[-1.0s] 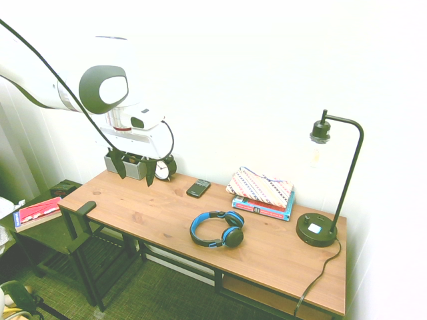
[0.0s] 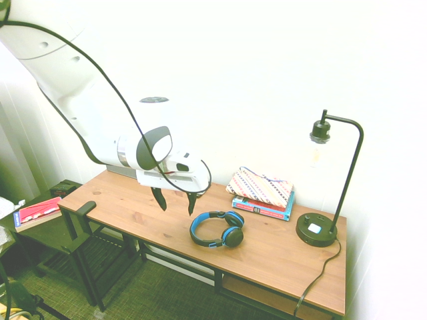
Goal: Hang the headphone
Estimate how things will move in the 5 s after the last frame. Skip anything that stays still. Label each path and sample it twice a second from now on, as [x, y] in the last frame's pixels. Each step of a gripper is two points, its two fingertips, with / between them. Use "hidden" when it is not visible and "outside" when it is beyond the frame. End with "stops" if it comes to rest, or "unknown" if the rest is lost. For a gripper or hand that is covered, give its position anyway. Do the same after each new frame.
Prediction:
blue and black headphones: [218, 229] [218, 229] [218, 229] [216, 228] [188, 211] [160, 194] [128, 186] [59, 216] [71, 236] [77, 247] [78, 251]
gripper: [187, 212]/[163, 207] [204, 219]/[180, 215] [208, 228]/[185, 223] [204, 230]/[187, 226] [199, 233]/[191, 231] [179, 208]/[178, 208] [100, 174]/[99, 174] [33, 203]/[33, 203] [51, 226]/[50, 225] [60, 236]/[59, 236] [62, 239]/[61, 239]

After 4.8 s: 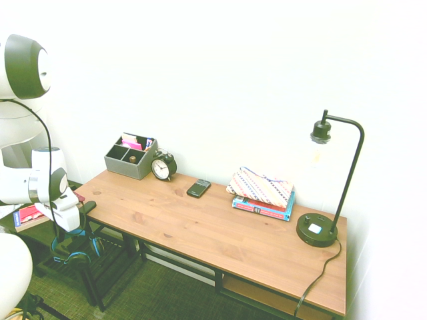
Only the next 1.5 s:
blue and black headphones: [78, 249] [79, 254] [81, 256] [84, 258]
gripper: [61, 239]/[61, 239] [62, 240]/[60, 238] [59, 219]/[51, 215] [112, 187]/[94, 181]

